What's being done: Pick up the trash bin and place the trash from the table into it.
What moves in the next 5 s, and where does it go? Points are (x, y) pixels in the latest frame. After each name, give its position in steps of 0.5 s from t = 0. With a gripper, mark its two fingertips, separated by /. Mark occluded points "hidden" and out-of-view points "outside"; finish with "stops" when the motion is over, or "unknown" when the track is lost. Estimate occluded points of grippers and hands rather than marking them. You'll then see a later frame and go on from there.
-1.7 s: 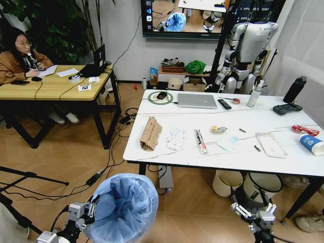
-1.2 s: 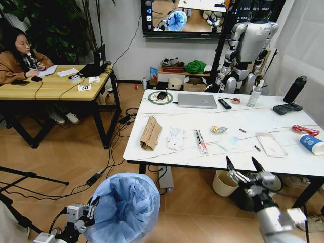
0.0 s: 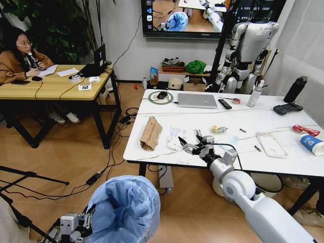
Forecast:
trash bin with blue liner: (123, 213) (122, 213) (122, 212) (122, 211) (123, 211) (123, 211) (123, 212) (124, 212) (129, 215) (138, 216) (145, 216)
long black and white wrapper: (201, 141) (201, 141) (201, 141) (201, 141) (201, 141) (202, 141) (202, 141) (202, 140) (201, 128) (175, 138) (146, 160)
robot's left gripper: (94, 202)/(94, 202) (93, 204)/(93, 204) (93, 203)/(93, 203) (93, 203)/(93, 203) (93, 203)/(93, 203) (93, 203)/(93, 203) (94, 203)/(94, 203) (94, 203)/(94, 203) (101, 202)/(101, 202) (116, 202)/(116, 202) (119, 202)/(119, 202)
robot's right gripper: (196, 137)/(181, 139) (190, 136)/(175, 138) (204, 137)/(190, 140) (207, 140)/(193, 142) (208, 141)/(194, 143) (208, 141)/(194, 143) (207, 144)/(201, 144) (202, 145)/(202, 145) (204, 135)/(204, 135) (191, 134)/(191, 134) (159, 165)/(159, 165)

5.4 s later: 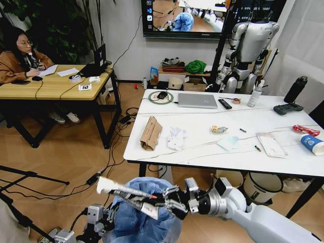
long black and white wrapper: (130, 196) (121, 211) (127, 201) (132, 195) (131, 208) (134, 228) (134, 227) (133, 226) (132, 225) stops
robot's left gripper: (119, 201)/(119, 201) (117, 201)/(118, 201) (113, 202)/(113, 202) (112, 202)/(112, 202) (116, 203)/(116, 203) (117, 203)/(117, 203) (118, 203)/(118, 203) (118, 202)/(118, 202) (116, 200)/(116, 200) stops
robot's right gripper: (147, 198)/(147, 198) (140, 214)/(140, 214) (143, 206)/(143, 206) (148, 199)/(148, 199) (146, 192)/(146, 204) (148, 186)/(149, 213) (162, 144)/(152, 160) (175, 126)/(159, 132) (171, 119)/(153, 123) (155, 120)/(136, 124) (155, 124)/(137, 128)

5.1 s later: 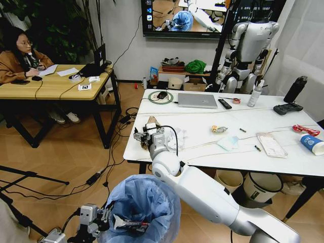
robot's right gripper: (155, 125)/(137, 129) (155, 126)/(138, 130) (156, 129)/(140, 133) (159, 131)/(143, 135) (157, 131)/(141, 135) (151, 129)/(135, 133) (153, 133)/(138, 138) (156, 135)/(144, 140) (152, 136)/(148, 138) (150, 137)/(150, 137) (143, 131)/(143, 131)

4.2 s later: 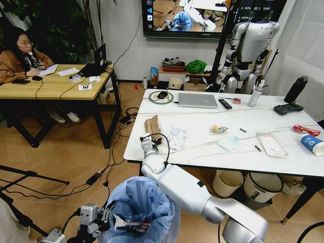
robot's right gripper: (150, 137)/(149, 137) (147, 135)/(147, 135) (141, 129)/(141, 129) (143, 119)/(141, 120) (168, 122)/(156, 123) (171, 125)/(155, 126) (165, 128)/(149, 128) (165, 130)/(149, 130) (163, 132)/(151, 132) (158, 134)/(154, 134) (156, 136)/(155, 136)

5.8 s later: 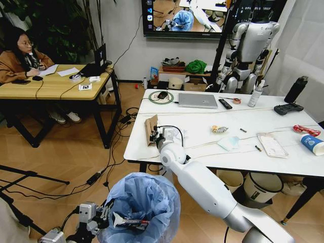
brown cardboard piece: (153, 131) (153, 131) (153, 131) (153, 131) (153, 131) (152, 129) (152, 129) (149, 129) (139, 135) (129, 141) (121, 148)
robot's right gripper: (155, 133)/(153, 133) (161, 130)/(150, 130) (166, 131)/(150, 130) (168, 134)/(153, 133) (168, 136)/(154, 135) (165, 136)/(154, 136) (159, 136)/(156, 136) (157, 134)/(157, 134) (155, 126)/(155, 126) (150, 134)/(150, 134) (131, 159)/(131, 159)

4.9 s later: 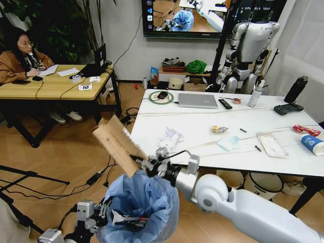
brown cardboard piece: (120, 146) (121, 155) (121, 164) (121, 174) (126, 176) (124, 184) (134, 207) (135, 207) (136, 208) (137, 207) (138, 205)
robot's right gripper: (136, 153)/(136, 153) (125, 179)/(125, 179) (127, 179)/(127, 179) (135, 184)/(135, 184) (139, 185)/(139, 185) (142, 185)/(135, 191) (147, 184)/(133, 199) (147, 184)/(132, 200) (163, 134)/(147, 145) (195, 117)/(179, 121) (194, 132)/(178, 133)

